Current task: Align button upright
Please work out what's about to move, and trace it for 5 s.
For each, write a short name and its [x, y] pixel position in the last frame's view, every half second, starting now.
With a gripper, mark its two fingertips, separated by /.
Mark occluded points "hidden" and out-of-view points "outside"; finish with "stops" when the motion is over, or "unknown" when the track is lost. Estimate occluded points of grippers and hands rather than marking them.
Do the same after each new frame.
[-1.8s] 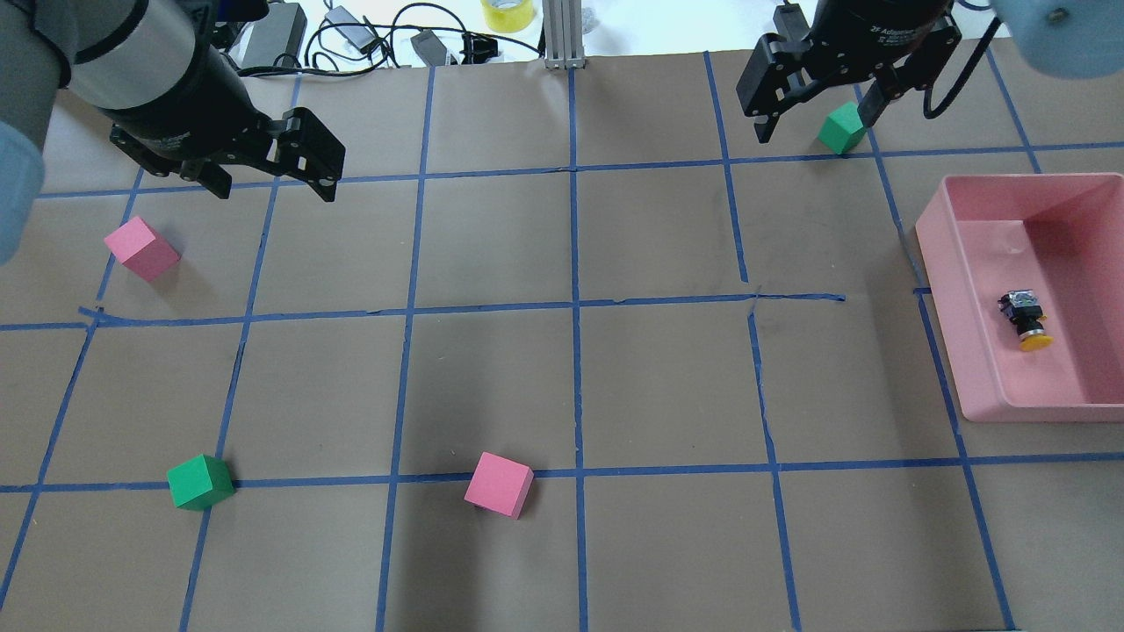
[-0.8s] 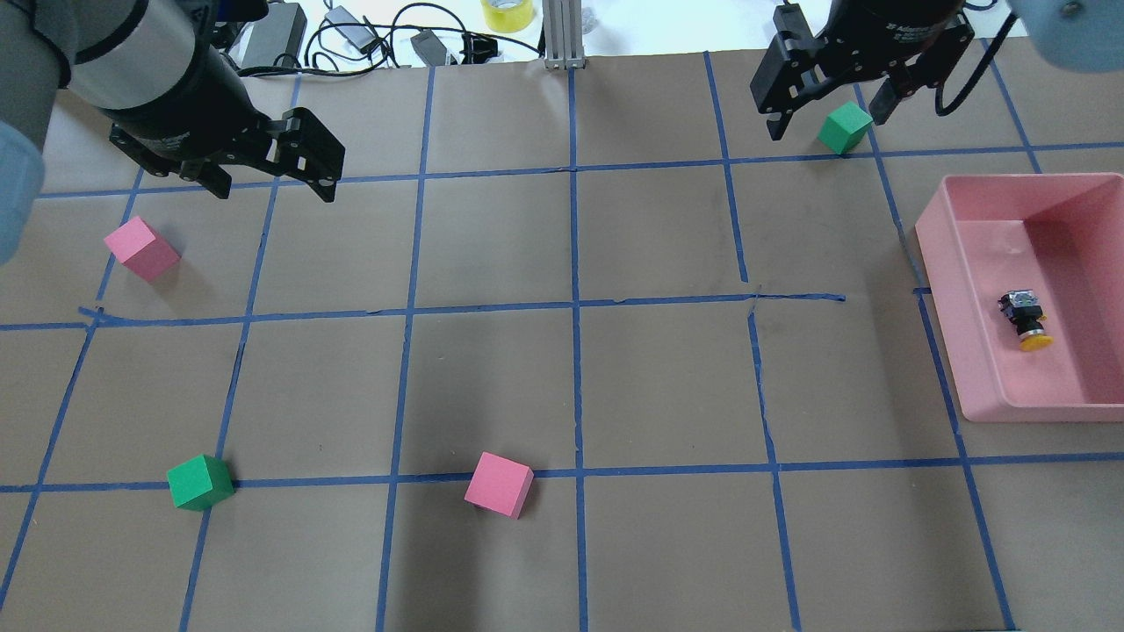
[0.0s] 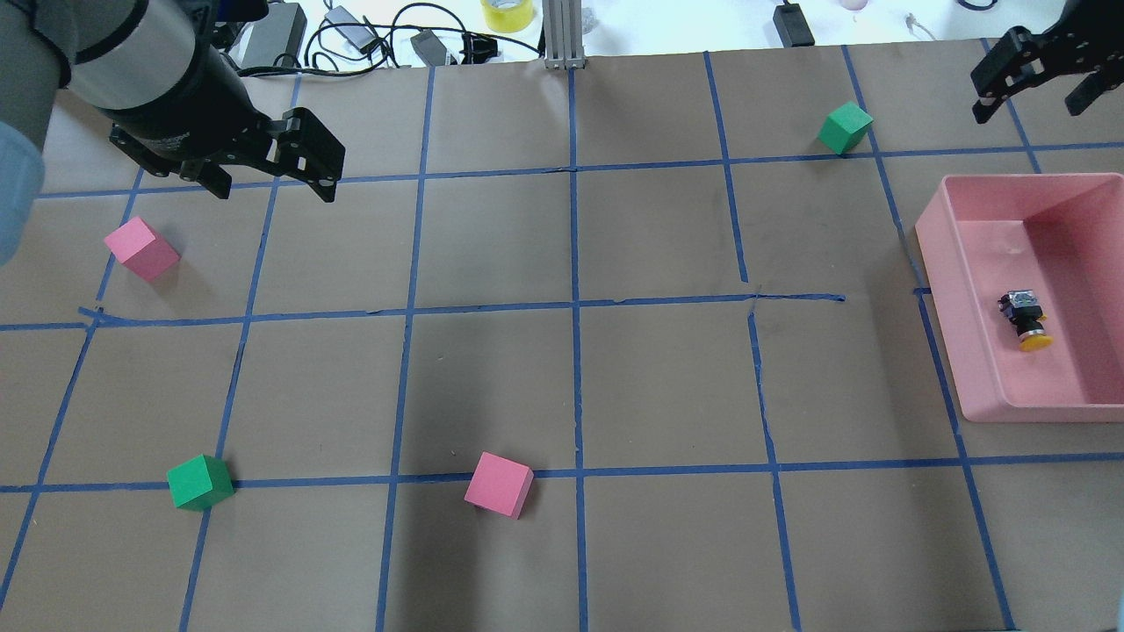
robot's right gripper: [979, 116]/[1065, 110] [1016, 193]/[1093, 189] [1001, 248]/[1071, 247] [1003, 263]/[1071, 263] [1004, 267]/[1072, 267] [1004, 269]/[1071, 269] [1004, 269]/[1070, 271] [1004, 269]/[1071, 271] [1005, 270]/[1071, 271] [994, 282]/[1058, 285] [990, 288]/[1054, 291]

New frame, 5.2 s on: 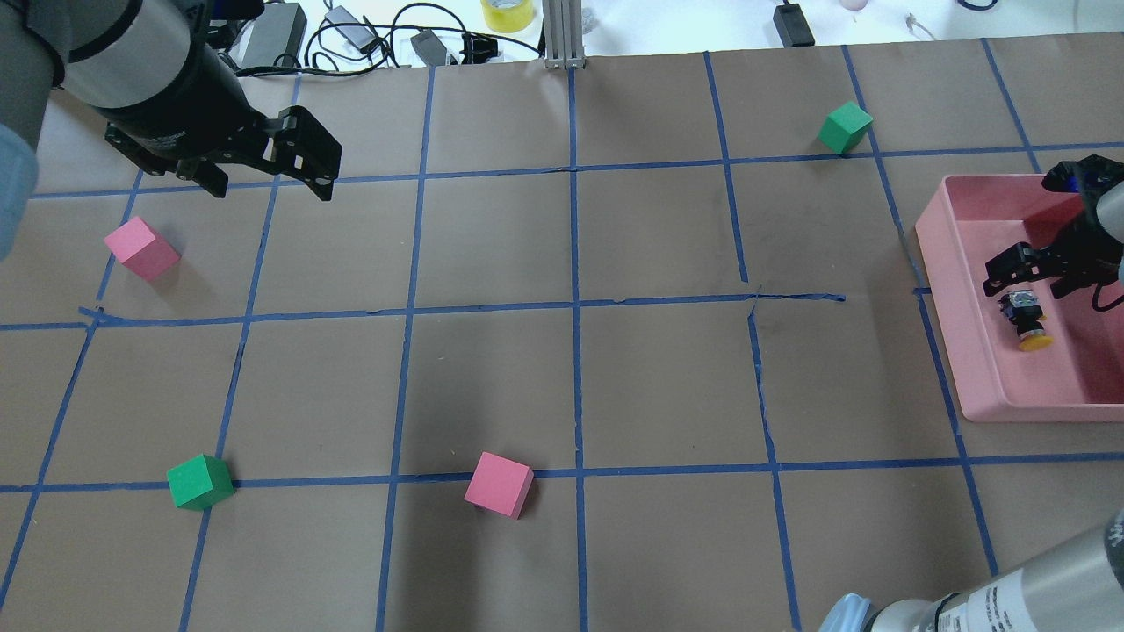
black push button with yellow cap: [1026, 320] [1026, 320] [1026, 320] [1025, 319] [1028, 311] [1063, 272] [1097, 232] [973, 191] [743, 201] [629, 231] [579, 251]
robot's right gripper: [989, 290]/[1052, 293] [989, 294]/[1048, 296] [986, 301]/[1045, 304] [994, 306]/[1032, 307] [1005, 302]/[1032, 303] [1050, 271]/[1080, 270] [1073, 215]/[1105, 211] [940, 169]/[972, 164] [716, 184]/[746, 184] [607, 213]/[636, 217] [562, 233]/[590, 238]

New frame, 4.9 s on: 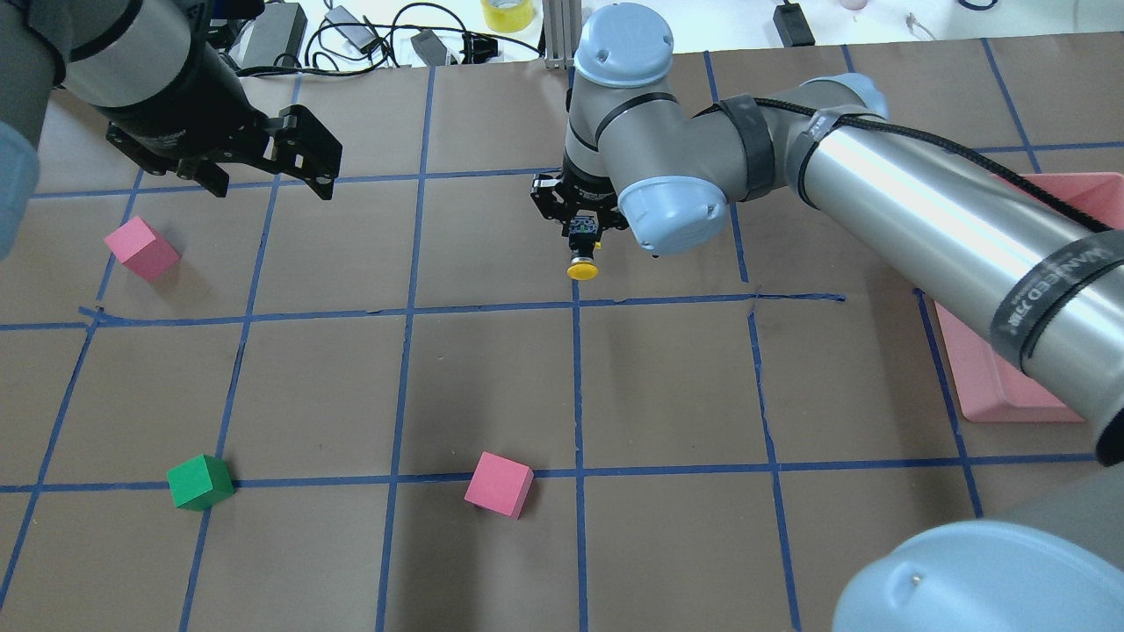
black push button with yellow cap: [583, 248] [561, 268] [556, 282] [552, 287] [553, 292] [556, 297] [557, 301] stops
robot's left gripper: [228, 189]/[325, 190] [228, 189]/[325, 190] [229, 189]/[325, 190] [229, 189]/[325, 190] [229, 189]/[325, 190] [228, 188]/[325, 189] [226, 183]/[324, 184] [223, 167]/[321, 168] [221, 165]/[319, 166] [223, 167]/[321, 168] [243, 180]/[337, 182]
robot's right gripper: [567, 230]/[595, 235] [547, 250]/[573, 254] [542, 266]/[568, 270] [539, 272]/[564, 277] [540, 276]/[566, 281] [544, 281]/[569, 286] [545, 283]/[570, 287] [547, 289]/[572, 294] [531, 272]/[582, 281] [553, 228]/[621, 232] [683, 189]/[760, 185]

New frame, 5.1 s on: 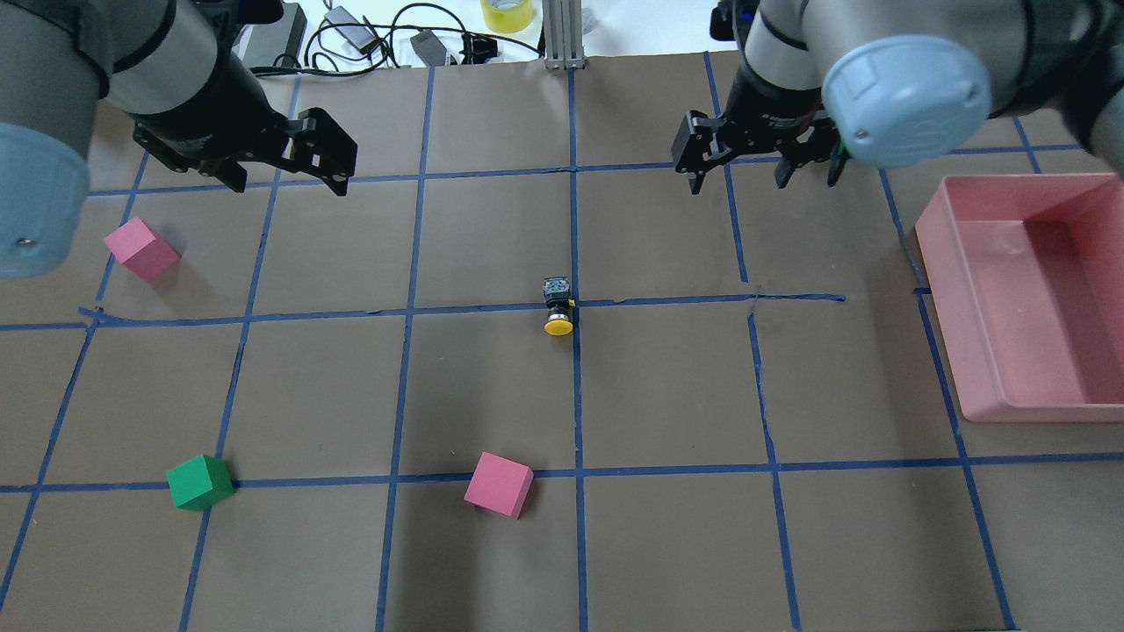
black push button with yellow cap: [559, 305] [559, 305] [559, 305] [559, 305] [559, 305] [559, 305] [558, 303] [557, 292] [554, 273] [545, 241] [558, 268]
robot's left gripper: [248, 183]/[341, 185] [319, 215]/[400, 213] [387, 250]/[459, 249] [443, 270]/[504, 268] [491, 291]/[554, 295] [515, 304]/[575, 305] [528, 312]/[584, 314] [543, 305]/[567, 307] [545, 261]/[569, 261] [531, 250]/[556, 245] [555, 288]/[573, 270]
robot's right gripper: [695, 186]/[773, 182] [748, 156]/[841, 147] [755, 153]/[850, 142] [754, 160]/[846, 145] [757, 160]/[849, 145] [758, 161]/[850, 146] [758, 166]/[849, 151] stops

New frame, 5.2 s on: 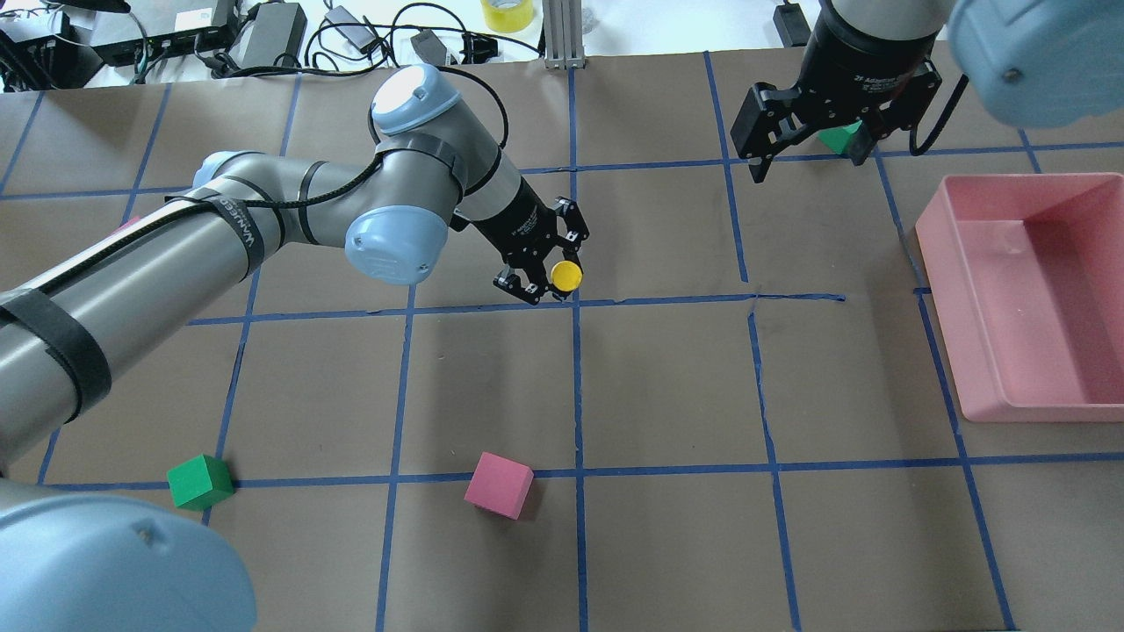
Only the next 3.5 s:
robot's left gripper: [562, 293]/[577, 273] [580, 293]/[591, 272] [579, 294]/[590, 272] [560, 292]/[587, 242] [520, 255]/[558, 196] [423, 257]/[496, 210] [295, 237]/[393, 226] [256, 202]/[354, 202]

